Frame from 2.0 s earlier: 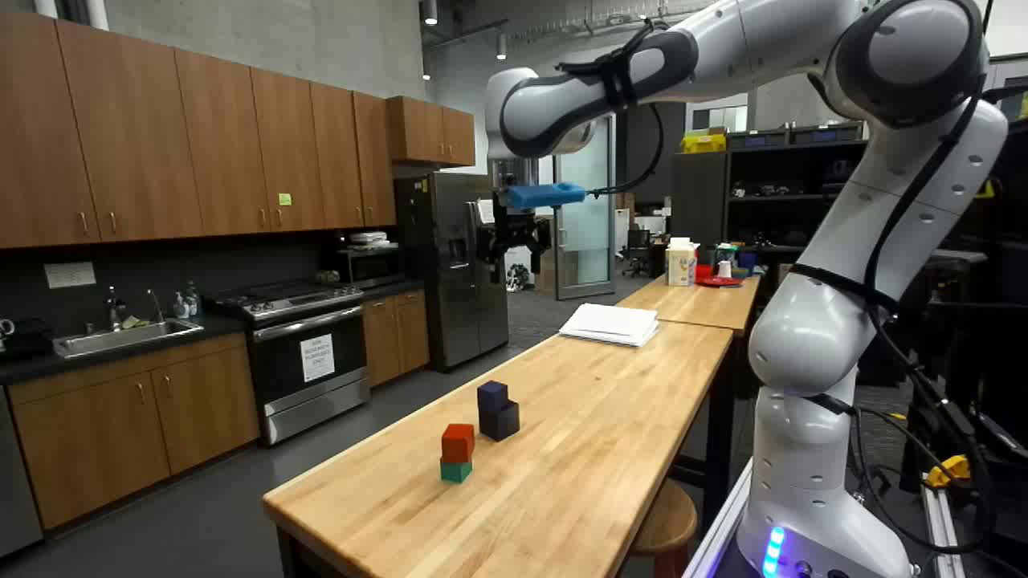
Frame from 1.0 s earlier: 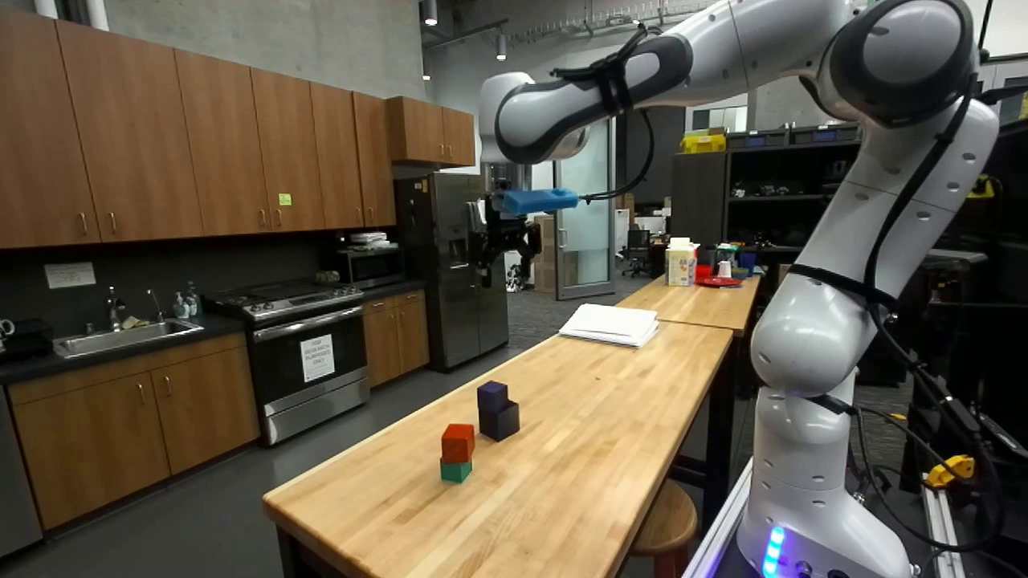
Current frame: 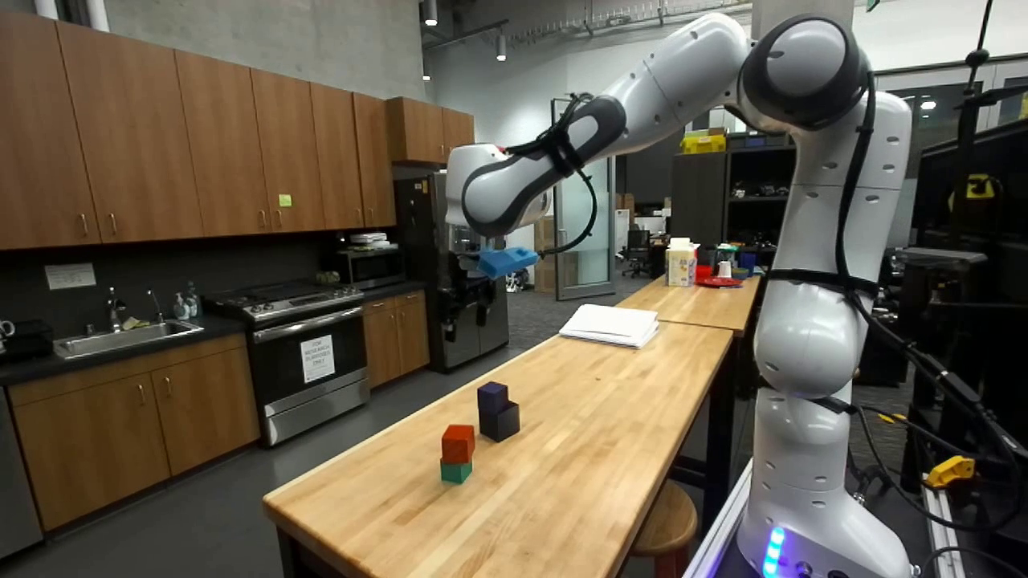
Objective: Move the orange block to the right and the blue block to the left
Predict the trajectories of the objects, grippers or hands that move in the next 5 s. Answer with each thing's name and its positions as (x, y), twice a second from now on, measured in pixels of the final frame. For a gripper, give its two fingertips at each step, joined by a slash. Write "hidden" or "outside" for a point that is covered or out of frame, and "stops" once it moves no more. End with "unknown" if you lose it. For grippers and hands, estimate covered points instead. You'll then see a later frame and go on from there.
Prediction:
orange block: (458, 443) (458, 443) (458, 443) (458, 442) (454, 430) (450, 417) (459, 405) (491, 399) (523, 395) (546, 394) (553, 396)
gripper: (480, 326)/(452, 340) (469, 362)/(445, 379) (466, 400)/(445, 422) (470, 415)/(455, 438) (471, 431)/(461, 451) (459, 422)/(451, 436) (468, 395)/(459, 407) (501, 392)/(490, 404) (538, 389)/(525, 398) (560, 389)/(545, 399) (565, 392)/(549, 400)

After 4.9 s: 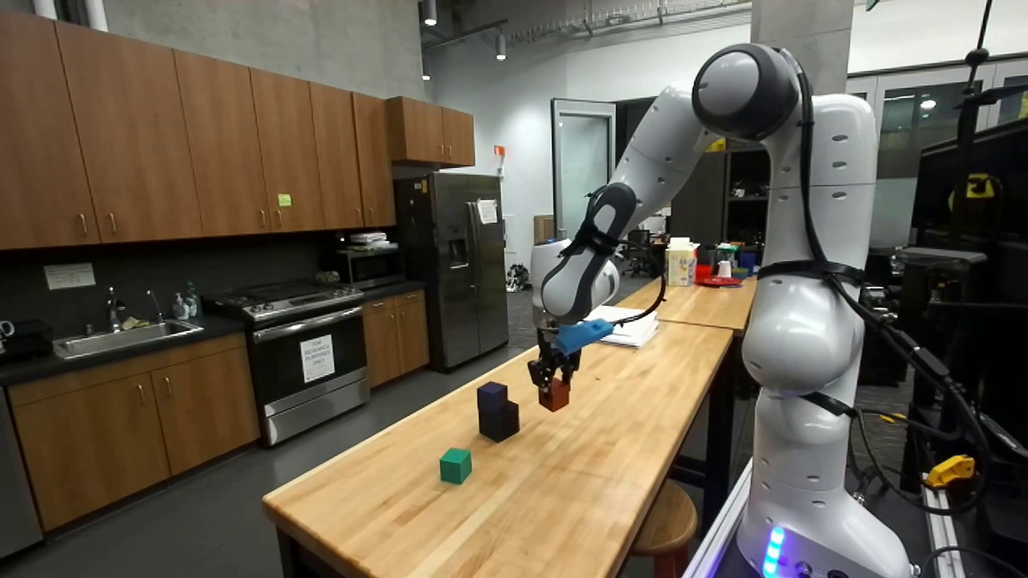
orange block: (554, 395) (547, 402) (540, 412) stops
dark blue block: (493, 397) (493, 397) (493, 397) (493, 397) (493, 397) (493, 397) (493, 397) (493, 397) (487, 402) (479, 408) (471, 421)
gripper: (565, 390)/(549, 399) (561, 399)/(545, 408) (551, 388)/(527, 400) (540, 363)/(511, 376) (518, 365)/(490, 380) (513, 364)/(488, 382) (509, 371)/(486, 390) (506, 378)/(485, 396) (502, 391)/(489, 402) (489, 397)/(477, 410) (481, 412)/(469, 426)

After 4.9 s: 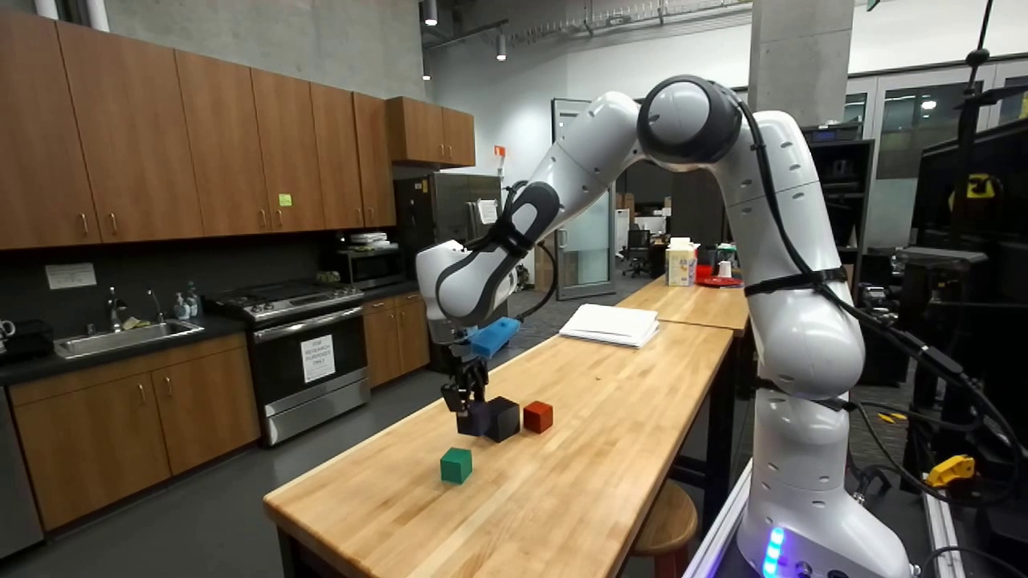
dark blue block: (472, 419) (465, 430) (460, 438) stops
gripper: (481, 409)/(470, 423) (475, 424)/(464, 439) (469, 427)/(459, 443) (467, 434)/(456, 450) stops

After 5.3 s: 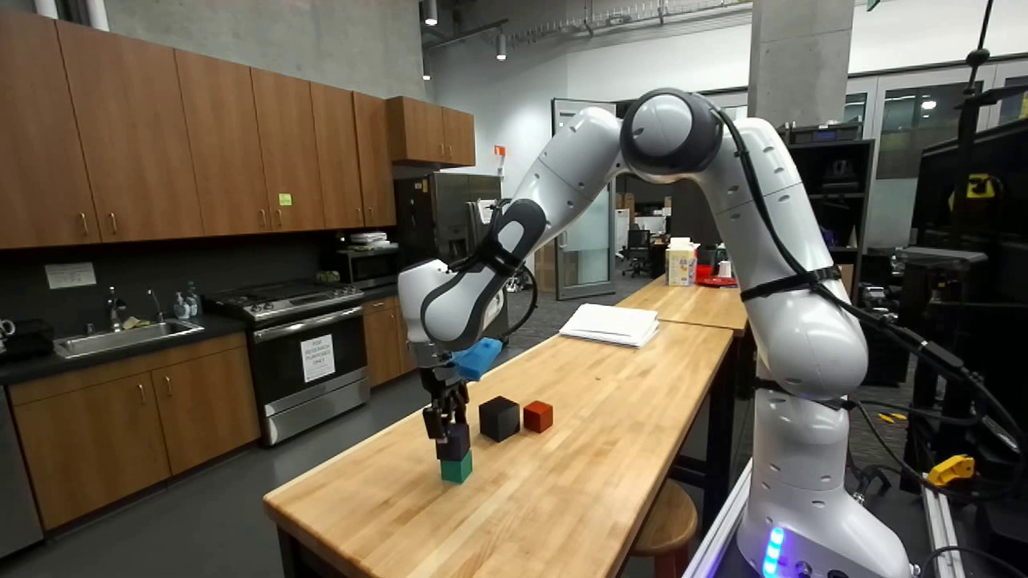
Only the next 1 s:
gripper: (462, 429)/(449, 450) (460, 419)/(443, 444) (462, 383)/(443, 406)

